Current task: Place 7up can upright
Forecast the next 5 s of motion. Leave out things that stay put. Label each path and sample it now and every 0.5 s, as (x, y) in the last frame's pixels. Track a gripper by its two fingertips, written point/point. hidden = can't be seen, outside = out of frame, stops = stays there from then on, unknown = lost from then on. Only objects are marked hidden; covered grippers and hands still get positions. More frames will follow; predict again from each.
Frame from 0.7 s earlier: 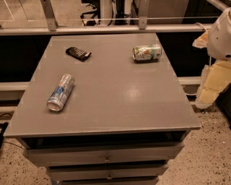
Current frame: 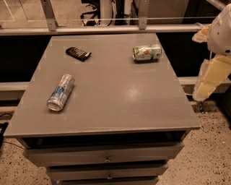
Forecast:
green and white 7up can: (147, 53) (147, 53) (147, 53) (147, 53) (147, 53) (147, 53) (147, 53) (147, 53) (146, 53) (143, 45) (141, 43)
robot gripper with yellow fingers: (197, 99)/(193, 39) (179, 82)/(180, 32) (161, 65)/(166, 25) (152, 62)/(155, 25) (148, 62)/(150, 28) (146, 64)/(147, 31) (143, 64)/(143, 37) (140, 62)/(139, 43) (138, 60)/(138, 45) (135, 52)/(134, 37) (133, 49)/(132, 33)

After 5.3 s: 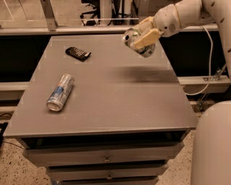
green and white 7up can: (139, 43) (135, 43) (133, 43) (126, 43) (115, 46) (116, 56) (117, 66) (119, 75) (123, 79) (125, 80) (129, 80)
robot gripper with yellow fingers: (132, 47)/(131, 31) (129, 46)/(130, 30) (127, 46)/(128, 29) (119, 45)/(121, 29) (108, 48)/(111, 31) (109, 58)/(113, 41) (110, 69)/(114, 52) (113, 77)/(117, 61) (117, 82)/(120, 65) (120, 84)/(124, 68) (132, 89)/(137, 64)

